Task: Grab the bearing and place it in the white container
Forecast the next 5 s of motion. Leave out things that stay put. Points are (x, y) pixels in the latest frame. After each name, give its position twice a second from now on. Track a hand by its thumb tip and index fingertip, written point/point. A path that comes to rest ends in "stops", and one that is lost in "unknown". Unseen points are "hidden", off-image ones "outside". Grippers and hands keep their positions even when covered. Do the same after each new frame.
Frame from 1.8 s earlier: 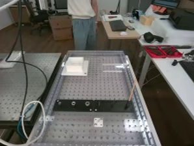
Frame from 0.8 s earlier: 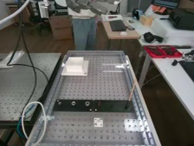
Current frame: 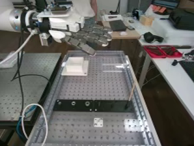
five-fingered robot hand: (95, 35)/(111, 30) (91, 55)/(110, 53) (87, 74)/(100, 74) (86, 88)/(95, 89) (85, 96)/(93, 96) (85, 98)/(94, 97) (86, 99)/(94, 98) (86, 100)/(95, 99) (86, 102)/(95, 101) (86, 102)/(94, 102) (86, 103)/(93, 102)
human hand in black glove on the left: outside (82, 1)/(87, 2) (82, 8)/(87, 9) (83, 13)/(88, 14) (84, 15)/(88, 17) (84, 16)/(89, 17) (85, 17)/(89, 18) (85, 18)/(90, 19) (85, 19)/(90, 20) stops

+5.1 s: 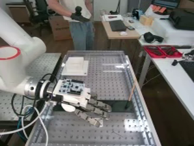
five-fingered robot hand: (86, 103)/(92, 103) (86, 103)/(92, 103) (86, 103)/(92, 103) (86, 103)/(92, 102) (87, 101)/(93, 100) (87, 88)/(93, 87) (86, 69)/(92, 67) (82, 55)/(87, 53) (76, 49)/(82, 48) (75, 55)/(81, 54) (75, 59)/(82, 56)
human hand in black glove on the left: (85, 19)/(90, 21) (85, 19)/(90, 21) (85, 19)/(90, 21) (86, 19)/(90, 20) (86, 16)/(90, 18) (85, 11)/(89, 12) (83, 4)/(87, 5) (79, 1)/(83, 1) (77, 2)/(81, 2) (77, 6)/(81, 7) (76, 7)/(81, 8)
bare human hand on the right: outside outside outside outside outside outside (93, 30)/(94, 33) (90, 29)/(91, 32) (86, 27)/(87, 30) stops

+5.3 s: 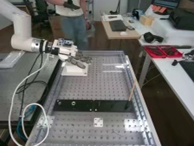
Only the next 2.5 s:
five-fingered robot hand: (74, 59)/(83, 56) (76, 49)/(87, 46) (83, 27)/(99, 21) (93, 26)/(112, 19) (95, 24)/(115, 18) (94, 20)/(113, 15)
bare human hand on the right: (86, 27)/(88, 30) (103, 22)/(109, 23) (111, 25)/(117, 26) outside outside outside

